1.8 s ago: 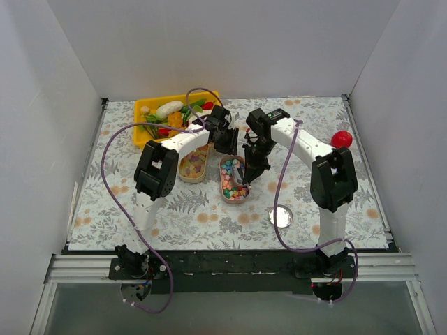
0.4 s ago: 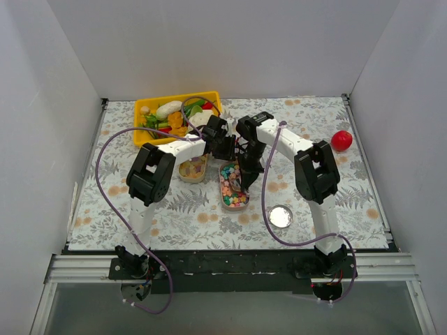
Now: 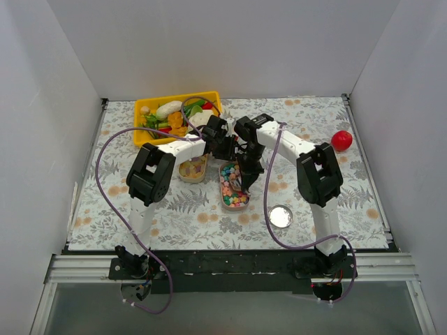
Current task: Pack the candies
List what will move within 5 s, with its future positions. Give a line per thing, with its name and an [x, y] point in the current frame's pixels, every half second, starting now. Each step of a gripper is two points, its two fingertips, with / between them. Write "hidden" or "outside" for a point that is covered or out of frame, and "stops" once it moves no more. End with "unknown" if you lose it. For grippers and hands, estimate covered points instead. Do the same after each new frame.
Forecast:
metal scoop: [238, 185] [240, 183] [239, 180] [240, 175] [242, 169] [242, 161] [243, 155] [248, 157] [248, 151] [247, 151] [245, 145]
robot's left gripper: [231, 160]/[236, 161] [232, 160]/[237, 160] [232, 160]/[237, 160] [233, 158]/[238, 159] [230, 158]/[234, 158] [225, 151]/[230, 151] [215, 150]/[220, 149] [211, 153]/[217, 153] stops
robot's right gripper: [245, 190]/[245, 190] [245, 189]/[245, 189] [246, 190]/[246, 190] [248, 189]/[248, 189] [250, 180]/[250, 180] [254, 175]/[254, 175] [252, 161]/[252, 161] [253, 165]/[253, 165] [252, 158]/[252, 158] [251, 159]/[251, 159] [249, 152]/[249, 152]

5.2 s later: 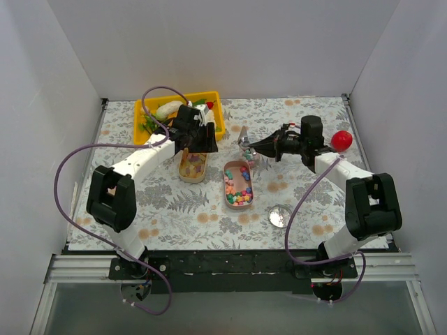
metal scoop: [244, 142] [236, 128] [211, 161] [212, 161] [216, 168] [219, 175] [222, 178] [221, 183] [218, 196] [215, 206] [214, 207]
beige tray of yellow candies: [194, 161] [194, 161] [194, 161] [197, 160] [202, 172] [207, 184] [208, 191] stops
robot's left gripper: [206, 150]/[217, 150] [189, 147]/[209, 144] [174, 160]/[185, 156] [183, 170]/[186, 169] [188, 180]/[190, 179] [195, 196]/[198, 195] [195, 204]/[201, 202] [190, 177]/[208, 170] [181, 161]/[197, 153] [191, 162]/[205, 157] [195, 169]/[204, 166]
robot's right gripper: [249, 147]/[249, 147] [247, 128]/[247, 128] [218, 171]/[218, 171] [219, 171]/[219, 171] [220, 173]/[220, 173] [226, 183]/[226, 183] [230, 188]/[230, 188] [230, 189]/[230, 189] [229, 202]/[229, 202] [224, 213]/[224, 213] [223, 207]/[223, 207]

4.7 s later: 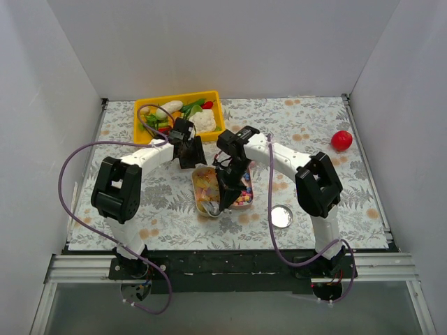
metal scoop: [214, 208] [214, 207] [211, 200] [210, 195] [209, 190] [209, 189] [210, 188] [211, 187] [213, 187] [215, 186] [217, 189]
robot's left gripper: [195, 166]/[205, 163] [195, 170]/[204, 167] [197, 169]/[205, 167] [199, 169]/[206, 167] [200, 169]/[207, 166] [201, 168]/[208, 166] [202, 168]/[209, 167] [202, 168]/[209, 167] [202, 167]/[209, 166] [204, 170]/[210, 168] [203, 163]/[209, 162]
robot's right gripper: [222, 210]/[222, 210] [223, 208]/[223, 208] [218, 203]/[218, 203] [220, 202]/[220, 202] [219, 198]/[219, 198] [220, 196]/[220, 196] [223, 196]/[223, 196] [223, 196]/[223, 196] [224, 196]/[224, 196] [227, 193]/[227, 193] [229, 194]/[229, 194]

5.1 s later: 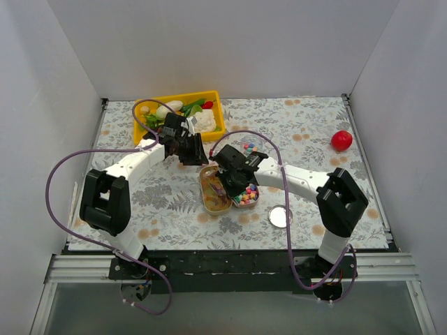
metal scoop: [218, 189] [224, 164] [234, 149] [248, 150] [248, 154] [248, 153] [248, 150] [248, 149] [246, 146] [247, 137] [238, 145]
robot's left gripper: [202, 164]/[208, 162] [195, 156]/[201, 154] [184, 155]/[202, 150] [179, 155]/[200, 148] stops
robot's right gripper: [230, 196]/[230, 196] [233, 186]/[233, 186] [247, 160]/[247, 160] [254, 164]/[254, 164] [255, 164]/[255, 164] [253, 163]/[253, 163] [250, 158]/[250, 158] [251, 157]/[251, 157] [249, 152]/[249, 152] [249, 149]/[249, 149] [245, 149]/[245, 149]

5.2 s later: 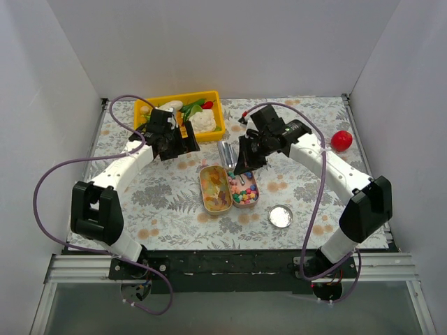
metal scoop: [229, 158] [224, 181] [220, 191] stops
robot's left gripper: [177, 156]/[199, 149] [178, 155]/[200, 148] [177, 159]/[199, 152] [176, 161]/[198, 154] [175, 153]/[197, 146] [177, 149]/[199, 142] [179, 147]/[201, 140] [180, 147]/[202, 140] [180, 147]/[202, 140] [180, 148]/[202, 141] [180, 144]/[202, 137]
robot's right gripper: [237, 172]/[237, 172] [234, 196]/[234, 196] [229, 201]/[229, 201] [222, 201]/[231, 198] [231, 180]/[246, 176] [283, 208]/[297, 208] [294, 229]/[308, 231] [293, 231]/[305, 234] [289, 211]/[299, 213] [290, 217]/[294, 219] [289, 219]/[289, 219]

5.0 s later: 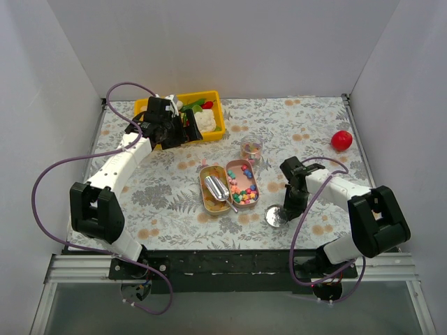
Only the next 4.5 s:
round metal lid: [277, 216] [274, 192] [260, 165] [249, 156] [245, 156] [243, 151] [236, 144] hidden hidden hidden
robot's left gripper: [180, 144]/[202, 137] [181, 144]/[202, 137] [211, 152]/[228, 148] [235, 151]/[244, 150] [240, 152]/[243, 152] [239, 149]/[241, 149] [232, 142]/[234, 140] [226, 137]/[227, 134] [223, 141]/[224, 138] [223, 140]/[224, 137]
robot's right gripper: [289, 219]/[289, 219] [287, 196]/[287, 196] [272, 167]/[272, 167] [258, 154]/[258, 154] [255, 155]/[255, 155] [253, 151]/[253, 151] [252, 139]/[264, 136] [221, 153]/[230, 142] [227, 144]/[233, 138] [223, 152]/[230, 143]

